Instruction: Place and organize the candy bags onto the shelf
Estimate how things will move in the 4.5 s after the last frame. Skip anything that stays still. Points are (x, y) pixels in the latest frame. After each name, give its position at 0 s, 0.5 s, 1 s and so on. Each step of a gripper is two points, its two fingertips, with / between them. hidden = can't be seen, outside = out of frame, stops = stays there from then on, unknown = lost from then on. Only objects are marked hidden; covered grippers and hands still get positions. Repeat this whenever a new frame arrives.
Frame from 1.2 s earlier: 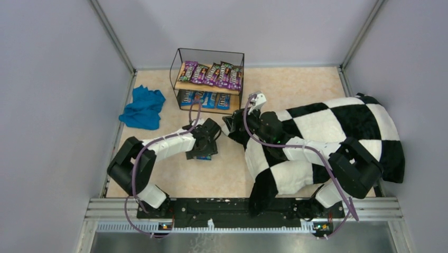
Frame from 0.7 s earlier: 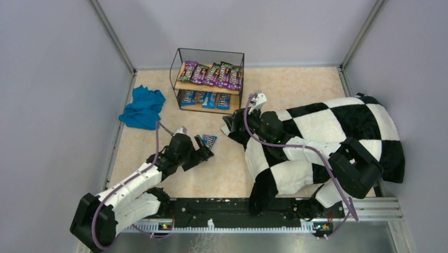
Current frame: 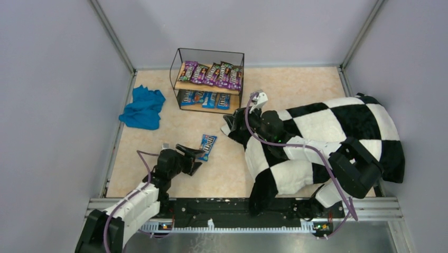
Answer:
blue M&M's candy bag: (206, 147) (206, 147) (211, 143) (220, 120) (230, 106) (234, 101) stops
robot's left gripper: (200, 162)/(203, 151) (201, 157)/(202, 153) (205, 150)/(205, 150) (214, 124)/(214, 124) (227, 109)/(227, 109) (235, 101)/(235, 101) (232, 113)/(235, 105) (211, 120)/(218, 112) (172, 99)/(186, 105) (155, 100)/(170, 112)
robot's right gripper: (224, 116)/(240, 109) (224, 115)/(240, 109) (226, 114)/(242, 108) (229, 112)/(246, 107) (236, 109)/(253, 105) (239, 109)/(256, 105) (239, 108)/(255, 104) (241, 111)/(258, 106) (267, 114)/(287, 109) (346, 117)/(364, 107)

